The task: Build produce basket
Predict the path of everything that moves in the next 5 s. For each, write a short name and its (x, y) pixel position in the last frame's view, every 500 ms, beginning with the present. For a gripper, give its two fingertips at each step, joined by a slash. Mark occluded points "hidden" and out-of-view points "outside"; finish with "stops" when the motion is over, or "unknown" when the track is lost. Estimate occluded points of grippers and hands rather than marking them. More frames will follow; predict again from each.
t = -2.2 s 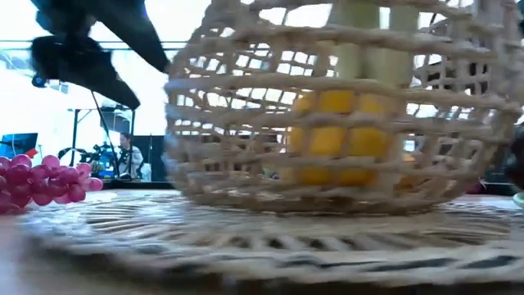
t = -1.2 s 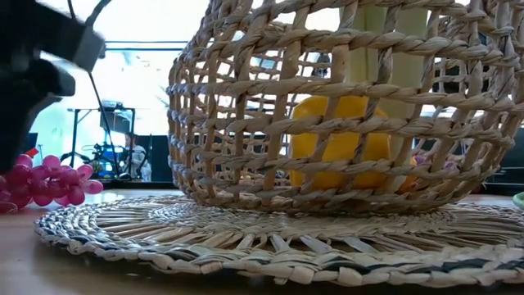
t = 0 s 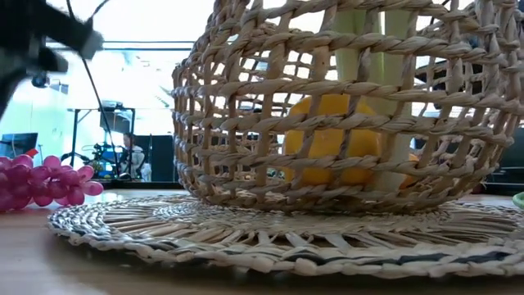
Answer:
pink grape bunch: (37, 182) (85, 94) (156, 162) (156, 162) (156, 162) (156, 164) (154, 165) (155, 164) (156, 163) (159, 143) hidden
left gripper: (0, 131)/(0, 123) outside outside outside (118, 118)/(124, 115) (140, 147)/(149, 138) (136, 157)/(148, 150) (140, 150)/(151, 144) (148, 140)/(158, 134) (156, 111)/(163, 107) outside

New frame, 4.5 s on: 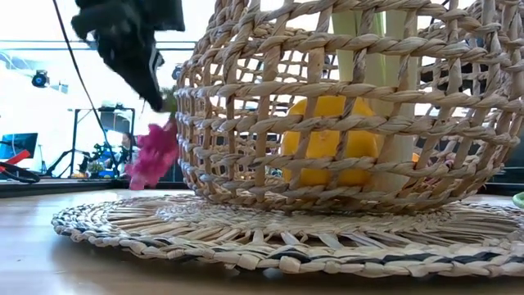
woven basket: (354, 94) (354, 94) (354, 94) (348, 95) (340, 97) (332, 98) (300, 98) (241, 98) (171, 98) (130, 98) (125, 98)
round woven placemat: (315, 228) (315, 228) (315, 228) (312, 226) (307, 224) (302, 221) (266, 220) (201, 217) (147, 212) (124, 211) (122, 210)
pink grape bunch: (159, 143) hidden hidden hidden hidden hidden hidden hidden (187, 154) (185, 159) (186, 162)
yellow bell pepper: (331, 143) (331, 143) (331, 143) (325, 143) (318, 144) (310, 145) (282, 147) (230, 150) (142, 151) (105, 155) (95, 157)
celery stalks: (379, 78) (379, 78) (379, 78) (373, 78) (365, 79) (358, 80) (322, 80) (257, 80) (174, 82) (137, 85) (129, 90)
small orange vegetable: (404, 170) (404, 170) (404, 170) (400, 171) (393, 172) (387, 174) (362, 172) (317, 169) (248, 170) (216, 168) (212, 169)
left gripper: (156, 111)/(163, 107) outside outside outside outside (282, 18)/(293, 15) outside (182, 72)/(193, 70) (158, 60)/(168, 57) outside (318, 36)/(325, 32)

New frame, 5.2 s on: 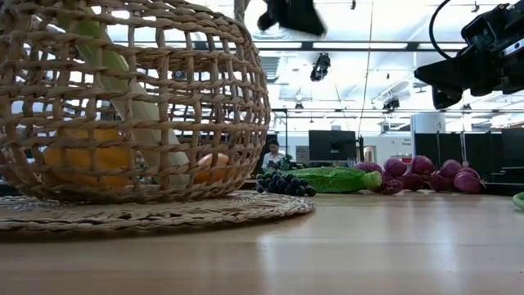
dark grape bunch: (284, 184) (284, 184) (284, 184) (286, 183) (289, 183) (298, 168) (287, 75) hidden (237, 4) (223, 2) (203, 21)
left gripper: (318, 36)/(325, 32) (244, 152)/(271, 152) (233, 176)/(255, 174) (248, 187)/(262, 183) (273, 187)/(278, 180) (282, 139)/(287, 136) (274, 41)/(280, 38) outside outside outside outside

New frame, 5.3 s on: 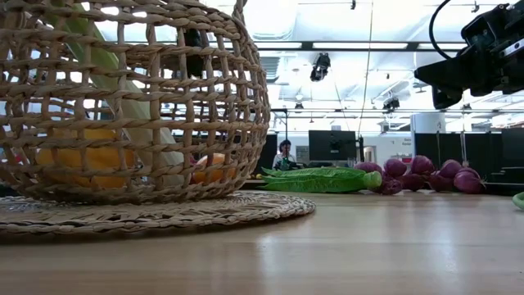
woven basket: (121, 98) (117, 98) (111, 98) (108, 100) (108, 102) (140, 101) (193, 100) (198, 104) (169, 112) (164, 113) (164, 113)
round woven placemat: (120, 211) (118, 211) (112, 210) (103, 208) (100, 207) (115, 208) (141, 209) (138, 208) (115, 205) (111, 204) (110, 204)
pink grape bunch: (185, 165) (183, 166) (173, 167) (169, 168) (170, 169) (188, 169) (217, 170) (205, 168) (164, 165) (156, 164) (153, 164)
dark grape bunch: (192, 43) (142, 50) (118, 56) (112, 127) (111, 174) (124, 173) (147, 171) (141, 170) (116, 170) (111, 170) (110, 170)
yellow bell pepper: (84, 158) (81, 158) (76, 158) (72, 160) (70, 161) (112, 157) (182, 150) (203, 151) (191, 156) (188, 157) (185, 157)
celery stalks: (117, 92) (112, 93) (106, 94) (100, 98) (98, 100) (142, 95) (216, 87) (238, 83) (225, 82) (222, 82) (219, 82)
small orange vegetable: (212, 169) (213, 168) (207, 168) (201, 169) (201, 170) (231, 167) (282, 162) hidden hidden hidden hidden
left gripper: (185, 5)/(193, 3) (135, 16)/(144, 14) (109, 28)/(121, 26) (120, 68)/(137, 67) outside outside (187, 64)/(198, 62) outside outside outside outside

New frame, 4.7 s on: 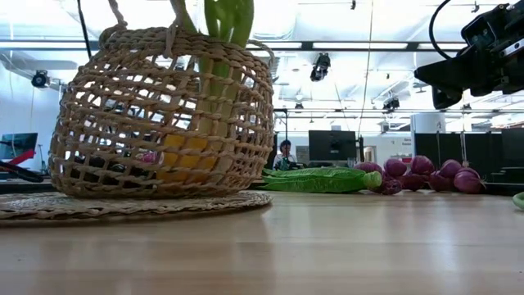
long green bean bundle: (521, 200) (521, 200) (521, 200) (521, 200) (521, 200) (521, 200) (521, 199) (520, 197) (513, 197) (494, 151) (488, 160)
left gripper: outside (106, 7)/(135, 7) outside outside outside (86, 9)/(115, 7) (86, 18)/(115, 16) (86, 16)/(115, 13) stops
right gripper: (415, 74)/(437, 107) (415, 72)/(435, 98) (416, 69)/(438, 92) (419, 66)/(444, 86) (437, 75)/(464, 89) (506, 130)/(522, 128) (522, 170)/(522, 170) (522, 195)/(522, 195) (522, 186)/(522, 186) (484, 116)/(491, 114) (463, 113)/(480, 113)

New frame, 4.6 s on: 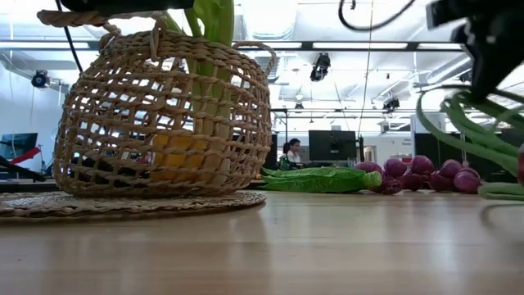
round woven placemat: (106, 203) (106, 203) (106, 203) (106, 203) (106, 203) (106, 203) (106, 203) (113, 203) (119, 202) stops
pink grape bunch: (149, 164) (149, 164) (149, 164) (149, 164) (149, 164) (149, 164) (149, 164) (154, 165) (160, 166) stops
dark grape bunch: (108, 170) (108, 170) (108, 170) (108, 170) (108, 170) (108, 170) (108, 170) (117, 171) (127, 171) stops
long green bean bundle: (490, 141) (488, 165) (486, 189) (485, 198) (485, 198) (488, 199) (426, 154) (410, 143) (395, 131) (392, 127) (390, 125)
yellow bell pepper: (178, 157) (178, 157) (178, 157) (178, 157) (178, 157) (178, 157) (178, 157) (192, 158) (207, 159) stops
celery stalks: (213, 84) (213, 84) (213, 84) (213, 84) (213, 84) (213, 84) (213, 84) (228, 86) (243, 88) stops
left gripper: (88, 16)/(116, 12) (88, 15)/(116, 11) (88, 14)/(116, 10) (88, 13)/(116, 10) (88, 13)/(116, 10) (88, 17)/(116, 14) outside outside outside outside (301, 4)/(325, 7)
right gripper: (475, 100)/(483, 98) (461, 116)/(479, 117) (446, 133)/(474, 135) (442, 164)/(486, 166) (445, 205)/(509, 205) (454, 208)/(477, 197) (388, 126)/(396, 125) (373, 107)/(380, 109) (357, 88)/(364, 93) (354, 81)/(361, 87) (348, 74)/(356, 81)

